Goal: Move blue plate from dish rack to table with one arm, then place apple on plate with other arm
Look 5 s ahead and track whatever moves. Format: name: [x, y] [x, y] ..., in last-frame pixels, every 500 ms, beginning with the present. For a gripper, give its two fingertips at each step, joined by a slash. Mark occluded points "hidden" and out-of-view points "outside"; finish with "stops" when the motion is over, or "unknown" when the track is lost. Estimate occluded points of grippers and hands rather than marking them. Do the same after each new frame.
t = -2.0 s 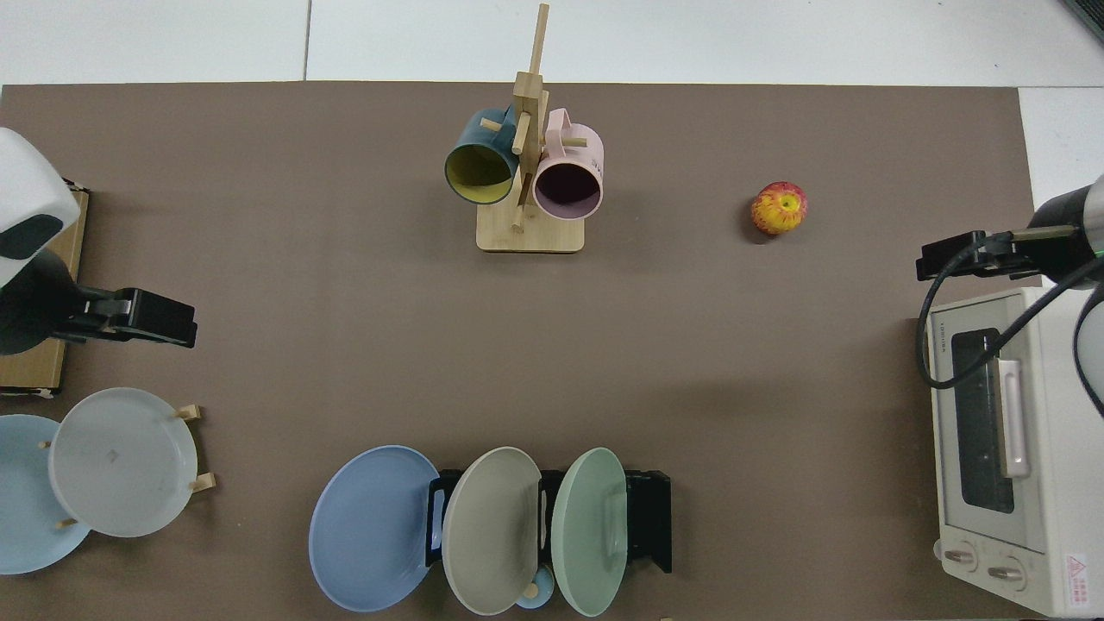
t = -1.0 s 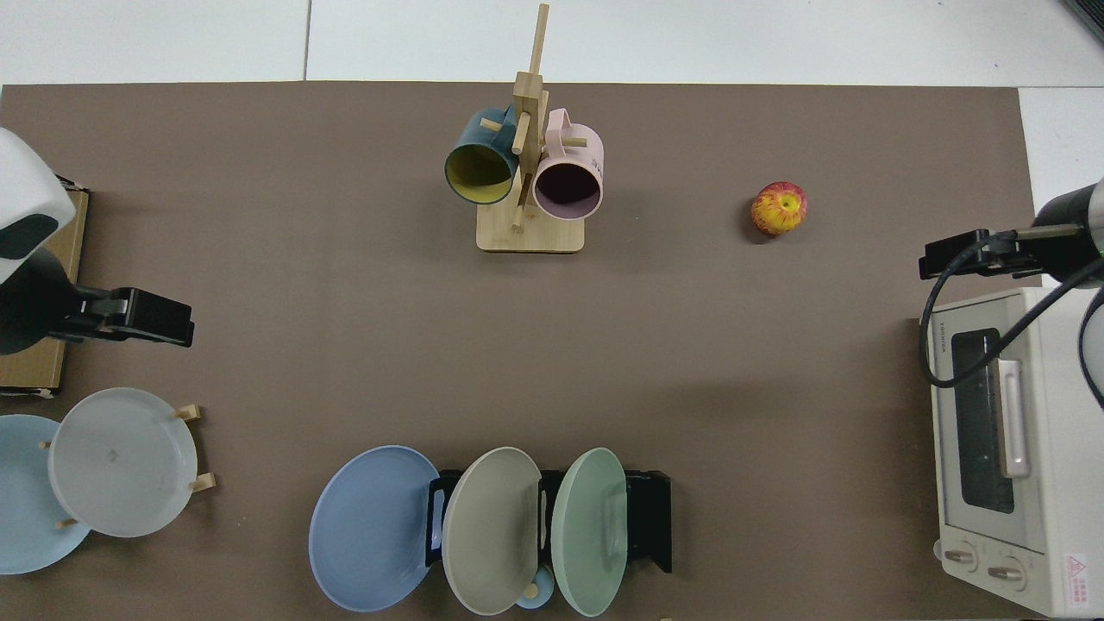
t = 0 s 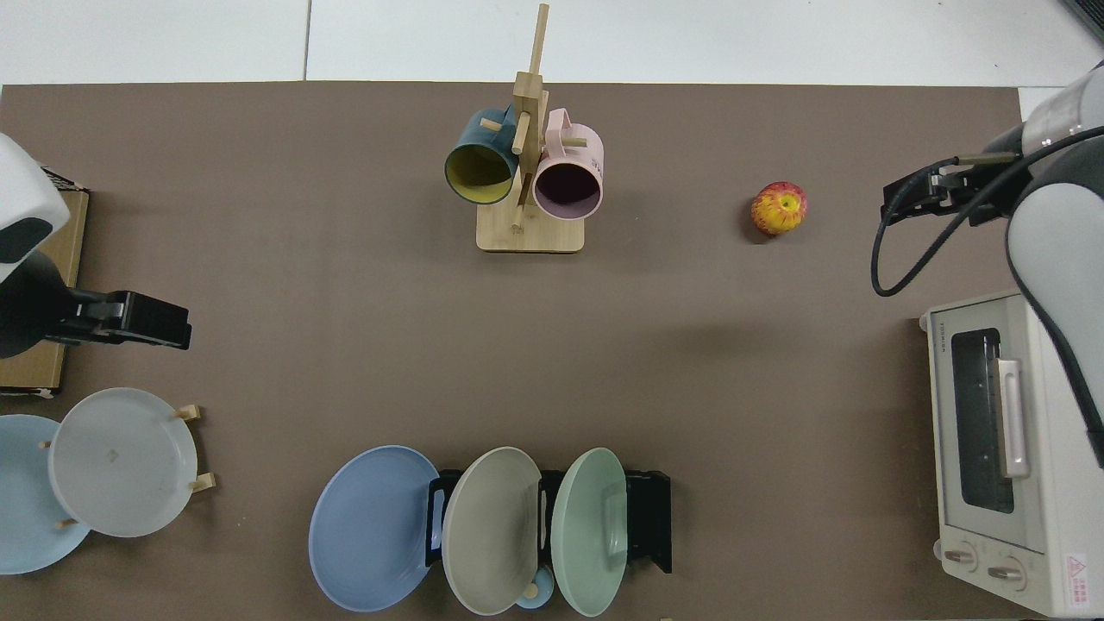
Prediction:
blue plate: [374, 528] [374, 528] [374, 528] [374, 528] [380, 529] [367, 508] [344, 457] [350, 395] [408, 345] [472, 345] [504, 350]
red-yellow apple: [778, 209] [778, 209] [778, 209] [778, 209] [778, 209] hidden hidden hidden hidden [827, 208] [862, 247]
robot's left gripper: [182, 338]/[80, 336] [243, 428]/[152, 422] [331, 480]/[257, 472] [368, 522]/[301, 512] [347, 522]/[338, 521] [335, 502]/[325, 500] [301, 456]/[292, 454] [301, 389]/[294, 389] [362, 350]/[358, 351] [430, 349]/[425, 349] [460, 345]/[430, 349]
robot's right gripper: [963, 216]/[882, 216] [898, 193]/[824, 192] [854, 185]/[787, 185] [827, 187]/[766, 186] [812, 202]/[754, 203] [805, 210]/[748, 211] [798, 216]/[752, 218] [796, 216]/[750, 217] [822, 208]/[771, 210] [853, 211]/[795, 214] [885, 250]/[822, 254]

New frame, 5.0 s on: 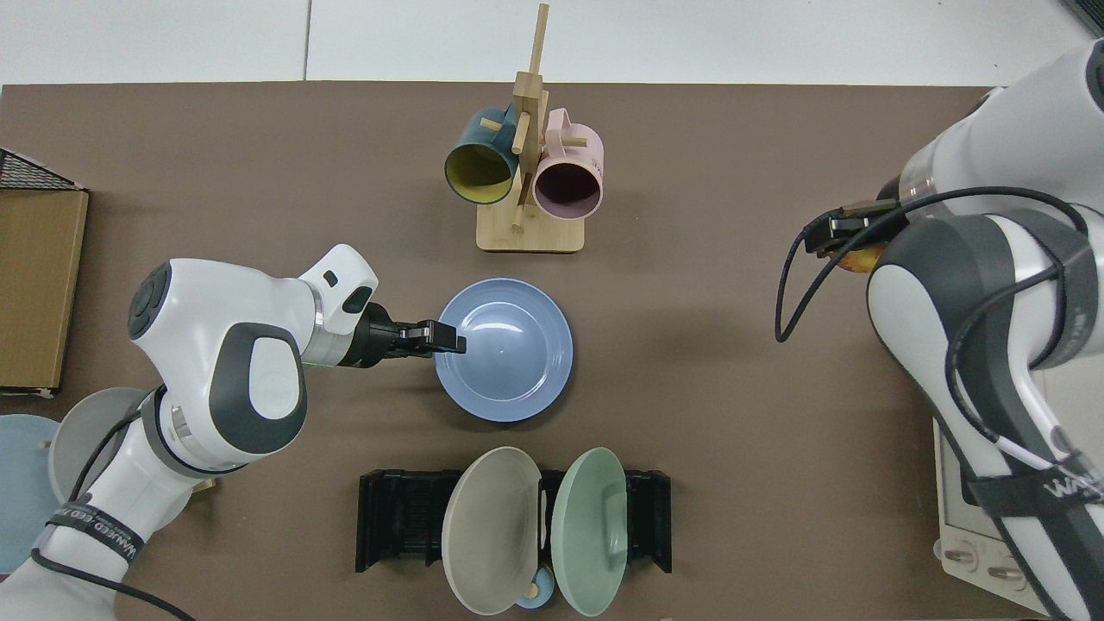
red-yellow apple: [862, 247] [830, 278] [748, 292] [671, 305] hidden hidden hidden hidden [499, 369] stops
robot's left gripper: [460, 345]/[431, 349] [440, 335]/[389, 335] [333, 325]/[256, 316] [263, 334]/[173, 326] [224, 322]/[129, 315] stops
robot's right gripper: [885, 249]/[822, 252] [861, 280]/[798, 281] [784, 292]/[722, 289] [654, 322]/[596, 310] [555, 360]/[504, 342] [525, 377]/[477, 358] [525, 383]/[480, 364] [530, 382]/[475, 357] [555, 355]/[493, 329] [670, 290]/[598, 271] [817, 272]/[741, 265]

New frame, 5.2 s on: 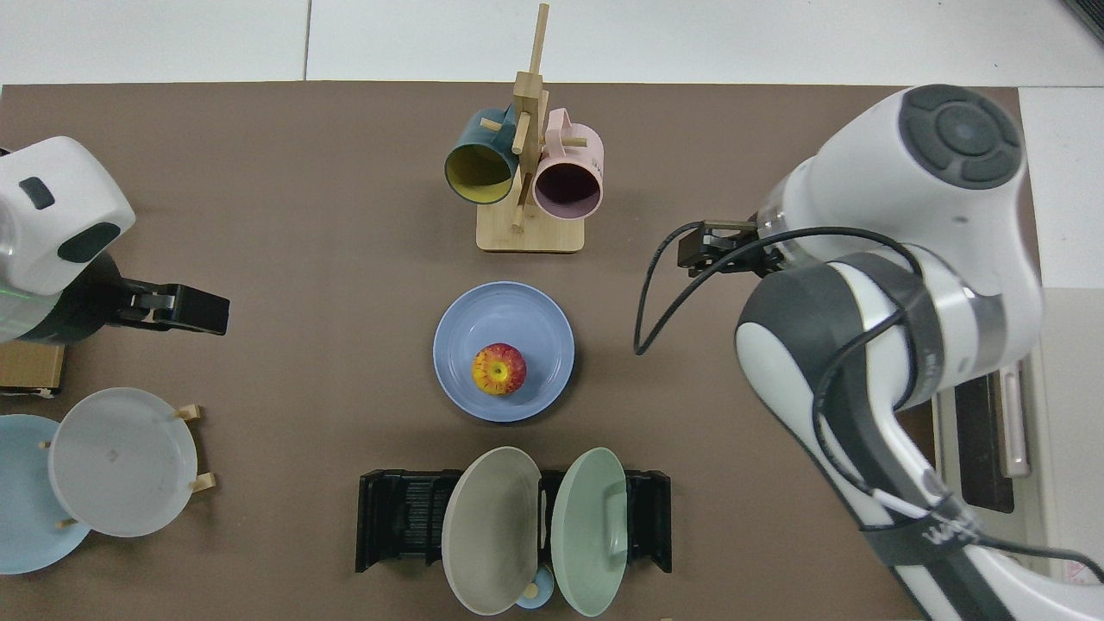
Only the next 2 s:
robot's right gripper: [877, 265]/[800, 261] [956, 279]/[874, 275] [1020, 282]/[935, 276] [994, 282]/[909, 279] [977, 278]/[893, 276]

